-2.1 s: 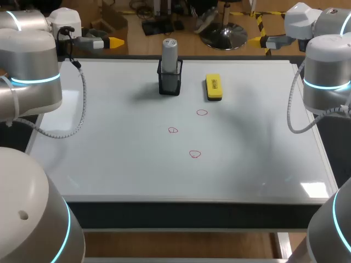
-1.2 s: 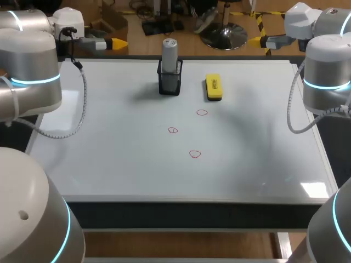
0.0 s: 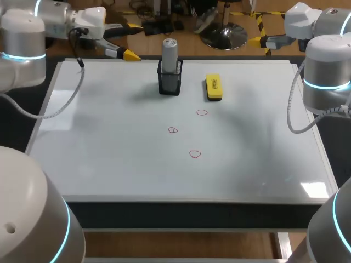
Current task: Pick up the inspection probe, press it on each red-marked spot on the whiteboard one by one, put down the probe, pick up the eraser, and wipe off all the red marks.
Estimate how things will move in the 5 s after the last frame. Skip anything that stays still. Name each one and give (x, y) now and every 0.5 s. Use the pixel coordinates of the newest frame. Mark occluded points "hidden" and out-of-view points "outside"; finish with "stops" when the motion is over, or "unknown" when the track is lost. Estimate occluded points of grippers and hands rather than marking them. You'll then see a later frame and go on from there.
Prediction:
gray cylindrical inspection probe: (170, 65) (170, 65) (170, 65) (170, 65) (170, 60) (170, 53) (170, 45) (155, 39) (136, 32) (113, 37) (100, 47)
robot's left gripper: (142, 42) (157, 47) (170, 54) (177, 56) (176, 55) (176, 50) (177, 35) (174, 16) (148, 12) (116, 22) (104, 34)

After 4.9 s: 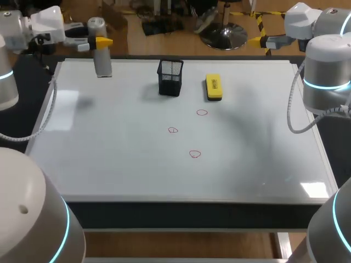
robot's right gripper: (266, 29) (266, 29) (258, 40) (250, 52) (245, 54) (244, 53) (237, 64) (226, 73) (221, 81) (219, 85) (217, 85)

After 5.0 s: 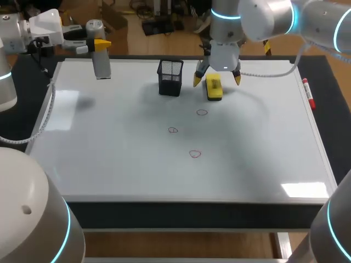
gray cylindrical inspection probe: (99, 49) (99, 49) (99, 49) (99, 49) (99, 49) (99, 49) (110, 58) (133, 77) (155, 98) (169, 104) (174, 105)
yellow whiteboard eraser: (214, 87) (218, 85) (245, 83) (268, 82) (272, 85) (277, 88) stops
robot's left gripper: (103, 35) (103, 35) (103, 35) (103, 35) (103, 35) (103, 35) (114, 43) (139, 64) (162, 84) (177, 92) (182, 93)
robot's right gripper: (217, 85) (218, 84) (246, 75) (272, 83) (279, 88) stops

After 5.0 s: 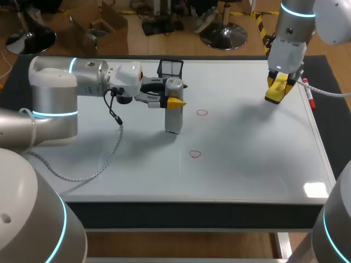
gray cylindrical inspection probe: (174, 105) (174, 106) (174, 106) (174, 106) (172, 103) (169, 100) (154, 100) (135, 101) (114, 106) (92, 115) (82, 119)
robot's left gripper: (182, 93) (182, 93) (182, 94) (182, 94) (182, 94) (177, 87) (162, 83) (141, 83) (117, 93) (93, 101) (83, 105)

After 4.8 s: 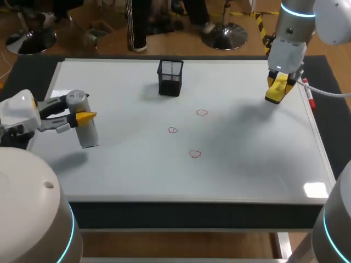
yellow whiteboard eraser: (279, 89) (279, 89) (255, 94) (219, 105) (188, 114) (178, 119) (173, 122) (167, 123) (163, 125) (163, 127) (170, 129)
robot's right gripper: (280, 88) (280, 88) (259, 93) (222, 103) (190, 111) (176, 119) (175, 118) (168, 122) (162, 124) (164, 127) (169, 128)

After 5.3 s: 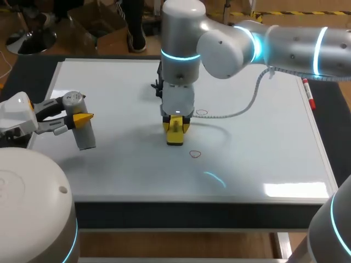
gray cylindrical inspection probe: (80, 120) (80, 120) (80, 120) (80, 120) (80, 120) (80, 120) (80, 120) (80, 120) (80, 120) (91, 119) (114, 117)
yellow whiteboard eraser: (175, 130) (182, 131) (186, 123) (203, 121) (219, 120) (227, 119) (250, 114) (278, 111) (285, 111) stops
robot's left gripper: (83, 105) (83, 105) (83, 105) (83, 105) (83, 105) (83, 105) (83, 105) (83, 105) (83, 105) (87, 105) (125, 101)
robot's right gripper: (176, 130) (183, 130) (187, 121) (194, 117) (220, 118) (224, 118) (253, 113) (282, 110) (286, 111) stops

